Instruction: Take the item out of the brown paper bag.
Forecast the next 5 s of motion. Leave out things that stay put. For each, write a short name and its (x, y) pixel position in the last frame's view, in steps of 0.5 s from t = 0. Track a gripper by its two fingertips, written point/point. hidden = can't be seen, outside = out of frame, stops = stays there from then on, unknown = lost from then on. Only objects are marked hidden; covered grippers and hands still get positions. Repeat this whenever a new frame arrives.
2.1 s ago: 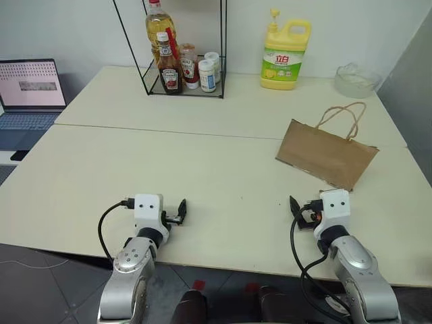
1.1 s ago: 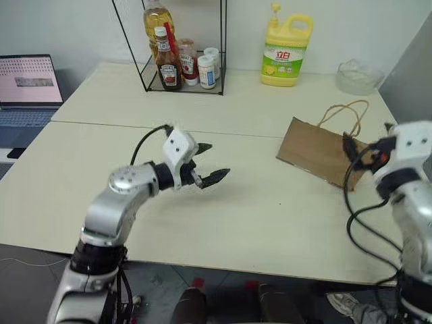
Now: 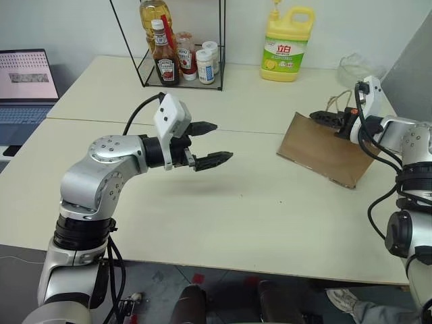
brown paper bag: (327, 147) (316, 145) (262, 141) (233, 141) (231, 135) (227, 134) (221, 141) (221, 143) stops
left gripper: (218, 126)/(234, 154) (214, 128)/(231, 155) (194, 139)/(214, 164) (157, 142)/(185, 162) (152, 142)/(180, 162) (148, 143)/(177, 163) (144, 143)/(173, 163) (144, 141)/(174, 161) (147, 140)/(175, 160) (156, 138)/(178, 157) (191, 120)/(204, 130)
right gripper: (309, 115)/(312, 113) (303, 112)/(305, 110) (245, 110)/(248, 108) (209, 112)/(211, 110) (208, 107)/(210, 105) (204, 106)/(206, 104) (197, 112)/(199, 110) (197, 115)/(199, 112) (208, 121)/(213, 116) (235, 143)/(251, 125) (254, 160)/(278, 144)

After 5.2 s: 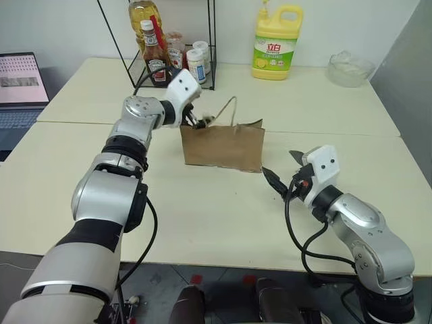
brown paper bag: (223, 144) (220, 161) (216, 182) (216, 183) (216, 182) (214, 182) (212, 184) (215, 186) (217, 184) stops
left gripper: (205, 113)/(215, 119) (202, 135)/(207, 152) (196, 159)/(194, 187) (203, 179)/(195, 211) (213, 198)/(204, 222) (215, 206)/(211, 217) (214, 209)/(212, 212) (212, 212)/(210, 214) (212, 209)/(210, 212) stops
right gripper: (262, 167)/(289, 151) (262, 165)/(288, 150) (262, 162)/(287, 148) (262, 181)/(283, 160) (262, 236)/(264, 203) (243, 252)/(238, 216) (227, 239)/(221, 207) (239, 254)/(228, 223) (243, 261)/(237, 243) (227, 248)/(225, 238) (219, 253)/(216, 231)

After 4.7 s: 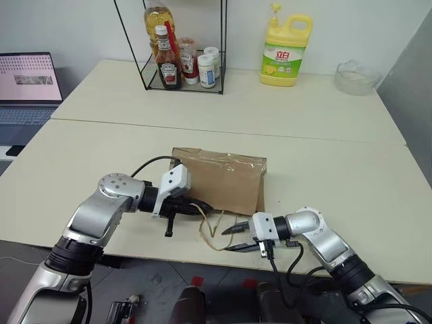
brown paper bag: (217, 183) (217, 182) (219, 179) (223, 170) (225, 169) (223, 169) (223, 168) stops
left gripper: (214, 207)/(212, 210) (214, 207)/(212, 210) (218, 185)/(216, 188) (226, 132)/(225, 135) (227, 117)/(227, 120) (227, 122)/(227, 124) (227, 122)/(227, 125) (228, 123)/(227, 125) (228, 124)/(227, 126) (227, 124)/(226, 126) (222, 121)/(221, 124)
right gripper: (223, 249)/(221, 234) (216, 255)/(213, 229) (214, 243)/(214, 238) (214, 243)/(215, 239) (225, 238)/(223, 219) (248, 230)/(252, 192) (211, 190)/(215, 176) (209, 172)/(213, 164) (217, 182)/(221, 159) (220, 185)/(222, 159) (227, 188)/(229, 161)

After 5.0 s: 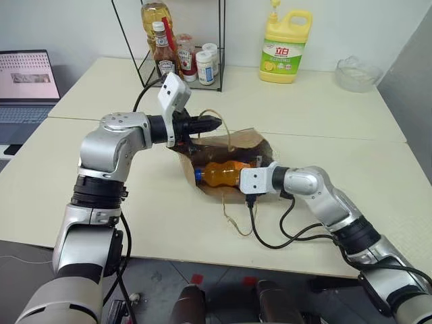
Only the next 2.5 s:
brown paper bag: (225, 165) (221, 153) (223, 151) (220, 149) (216, 143) (214, 144)
orange soda bottle: (228, 174) (244, 159) (327, 171) (326, 175) stops
left gripper: (222, 121)/(221, 124) (219, 116)/(218, 119) (218, 117)/(217, 120) (212, 111)/(215, 115) (172, 103)/(190, 111) (117, 145)/(147, 151)
right gripper: (227, 188)/(229, 161) (243, 178)/(251, 140) (323, 185)/(331, 161) (314, 184)/(326, 156) (283, 170)/(304, 148) (276, 188)/(301, 174)

